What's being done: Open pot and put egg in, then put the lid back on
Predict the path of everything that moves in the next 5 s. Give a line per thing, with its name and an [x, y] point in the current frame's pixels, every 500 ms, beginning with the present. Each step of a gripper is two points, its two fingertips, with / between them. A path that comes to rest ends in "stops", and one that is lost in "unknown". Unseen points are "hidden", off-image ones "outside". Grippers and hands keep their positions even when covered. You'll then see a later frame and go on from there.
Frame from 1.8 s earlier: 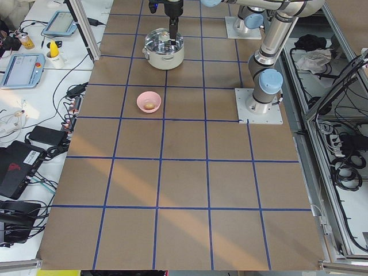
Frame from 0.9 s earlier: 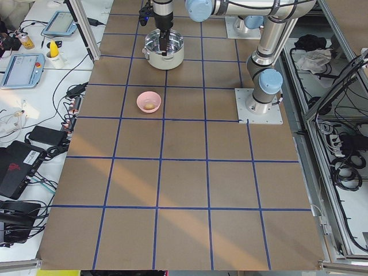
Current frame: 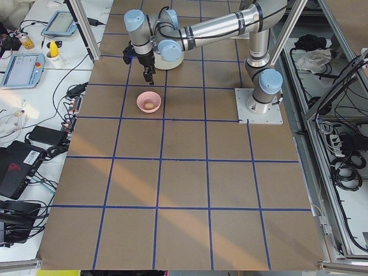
brown egg: [149, 106] [149, 106] [149, 106] [149, 106] [149, 106] [149, 105] [150, 105] [151, 104] [152, 100] [153, 96] [154, 88]
glass pot lid: [164, 41] [164, 41] [164, 41] [164, 41] [164, 41] [164, 41] [164, 41] [164, 41] [166, 29] [168, 15] [170, 3]
robot's left gripper: [153, 84]/[154, 74] [149, 97]/[151, 87] [148, 103]/[150, 94] [148, 106]/[150, 97] [147, 107]/[150, 98] [148, 108]/[150, 99] [148, 109]/[150, 100] [149, 108]/[151, 101] [150, 108]/[151, 102] [152, 104]/[153, 98] [152, 94]/[152, 88]
robot's right gripper: outside [170, 2]/outside [165, 18]/[166, 9] [162, 31]/[165, 24] [166, 41]/[168, 33] [164, 40]/[165, 34] [164, 40]/[165, 33] [164, 39]/[165, 35] [163, 35]/[164, 30] [162, 12]/[162, 8] outside

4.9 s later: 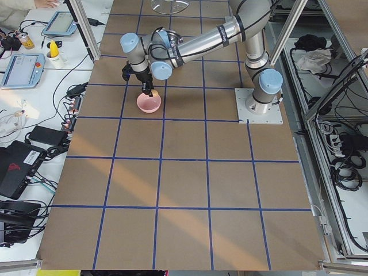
brown egg: [154, 93] [154, 65] [156, 43] [159, 36] [160, 36] [160, 42] hidden hidden hidden hidden hidden
glass pot lid: [170, 3] hidden hidden hidden hidden hidden hidden hidden hidden [170, 11] [167, 22]
robot's left gripper: [152, 96]/[152, 90] [152, 69]/[152, 63] [154, 44]/[155, 39] [159, 35]/[159, 30] [157, 40]/[158, 34] [158, 46]/[158, 40] [158, 46]/[159, 35] [154, 52]/[155, 41] [152, 57]/[152, 46] [155, 49]/[155, 38] [155, 52]/[154, 41]
robot's right gripper: [169, 0]/outside outside outside outside outside outside outside outside outside [169, 5]/[169, 2] [165, 21]/[166, 18]

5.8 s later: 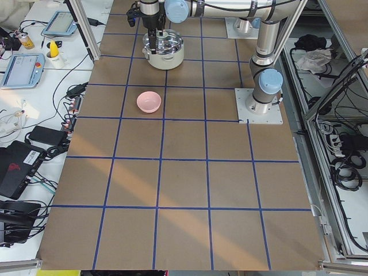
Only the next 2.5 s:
robot's right gripper: [161, 36]/[163, 33] [164, 37]/[165, 33] [164, 38]/[166, 34] [162, 37]/[165, 30] [162, 15]/[163, 7] outside

